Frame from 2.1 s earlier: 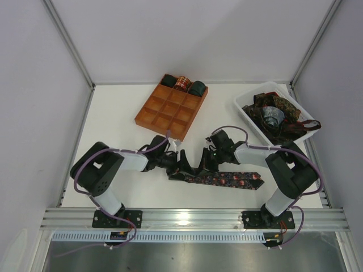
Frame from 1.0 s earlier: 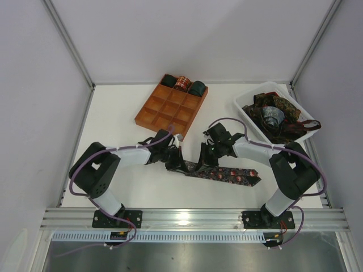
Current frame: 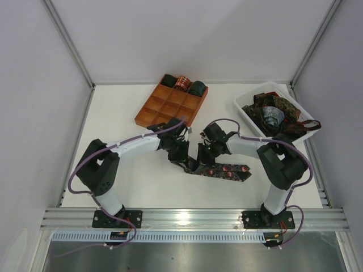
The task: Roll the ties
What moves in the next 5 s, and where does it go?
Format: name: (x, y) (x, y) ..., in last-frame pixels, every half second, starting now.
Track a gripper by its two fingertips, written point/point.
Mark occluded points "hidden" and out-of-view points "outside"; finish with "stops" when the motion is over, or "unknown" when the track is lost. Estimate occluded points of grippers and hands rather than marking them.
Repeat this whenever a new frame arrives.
dark floral tie: (214, 171) (215, 164) (214, 159) (214, 155) (213, 153) (213, 155) (214, 161) (213, 167) (210, 172) stops
robot's left gripper: (186, 167)/(188, 168) (195, 168)/(202, 169) (197, 162)/(204, 162) (198, 158)/(209, 158) (197, 153)/(204, 153) (195, 175)/(199, 175) (188, 178)/(192, 178) (189, 172)/(193, 171) (192, 173)/(196, 172) (177, 173)/(179, 172) (182, 177)/(182, 177)
robot's right gripper: (194, 171)/(194, 171) (197, 167)/(197, 167) (205, 164)/(205, 164) (215, 157)/(215, 157) (212, 140)/(212, 140) (214, 148)/(214, 148) (212, 150)/(212, 150) (204, 152)/(204, 152) (206, 155)/(206, 155) (207, 148)/(207, 148) (202, 152)/(202, 152)

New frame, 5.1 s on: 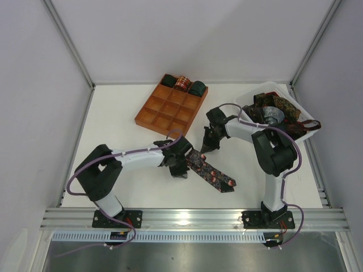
dark floral tie: (210, 172) (210, 175) (208, 180) (208, 180) (207, 182) (208, 180) (207, 182) (206, 182) (206, 181) (207, 166) (208, 159)
robot's left gripper: (186, 176)/(186, 176) (190, 176)/(190, 176) (190, 175)/(190, 175) (184, 181)/(184, 181) (190, 177)/(190, 177) (185, 178)/(185, 178) (186, 177)/(186, 177) (166, 172)/(181, 167) (170, 150)/(182, 145) (168, 147)/(180, 143) (174, 153)/(184, 148)
robot's right gripper: (202, 153)/(202, 153) (202, 161)/(202, 161) (202, 163)/(202, 163) (203, 162)/(203, 162) (203, 162)/(203, 162) (199, 162)/(199, 162) (200, 163)/(200, 163) (211, 168)/(211, 168) (219, 197)/(219, 197) (224, 172)/(224, 172) (215, 149)/(216, 149)

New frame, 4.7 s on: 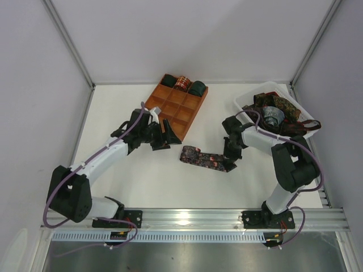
robot's left gripper: (170, 146)/(180, 142) (174, 152)/(184, 147) (174, 153)/(183, 147) (177, 156)/(186, 150) (185, 155)/(194, 150) (190, 155)/(192, 154) (189, 151)/(192, 150) (196, 153)/(199, 153) (194, 152)/(198, 152) (194, 151)/(198, 151) (200, 152)/(206, 152)
robot's right gripper: (226, 163)/(226, 163) (203, 145)/(204, 146) (193, 150)/(194, 150) (198, 154)/(199, 155) (198, 154)/(199, 154) (199, 153)/(200, 153) (206, 150)/(207, 150) (204, 152)/(204, 152) (203, 156)/(203, 156) stops

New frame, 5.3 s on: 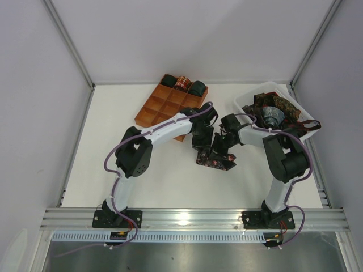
dark floral tie: (214, 160) (221, 161) (223, 162) stops
robot's left gripper: (203, 153)/(209, 153) (206, 154)/(215, 154) (211, 155)/(223, 155) (220, 154)/(231, 153) (208, 148)/(223, 149) (196, 154)/(210, 153) (205, 155)/(217, 152) (211, 164)/(223, 160) (213, 164)/(225, 160) (216, 163)/(223, 160) (219, 162)/(221, 161)
robot's right gripper: (206, 159)/(206, 159) (216, 158)/(216, 158) (221, 160)/(221, 160) (233, 159)/(233, 159) (226, 154)/(226, 154) (225, 156)/(225, 156) (227, 157)/(227, 157) stops

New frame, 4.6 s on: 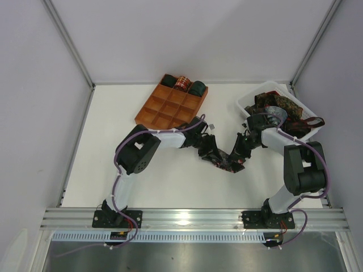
dark floral tie: (226, 162) (225, 161) (208, 145) (188, 125) (178, 125) (176, 125) (176, 127) (176, 127) (176, 127) (178, 128) (182, 128)
robot's left gripper: (218, 162)/(221, 161) (217, 161)/(220, 161) (202, 139)/(204, 139) (181, 129)/(183, 129) (170, 124)/(173, 124) (170, 128)/(173, 128) (173, 129)/(176, 130) (172, 128)/(174, 129) (170, 128)/(172, 129) (171, 128)/(182, 133) (172, 129)/(186, 135)
robot's right gripper: (229, 159)/(229, 159) (229, 159)/(229, 159) (233, 147)/(233, 147) (233, 150)/(233, 150) (230, 152)/(230, 152) (231, 159)/(231, 159) (231, 162)/(231, 162) stops

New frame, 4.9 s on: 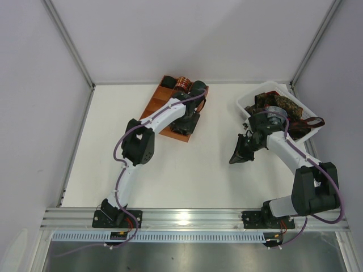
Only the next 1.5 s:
robot's left gripper: (172, 129)/(186, 134) (175, 126)/(190, 131) (172, 120)/(188, 122) (172, 143)/(188, 143)
robot's right gripper: (230, 162)/(230, 162) (228, 163)/(228, 163) (227, 159)/(227, 159) (216, 158)/(217, 159)

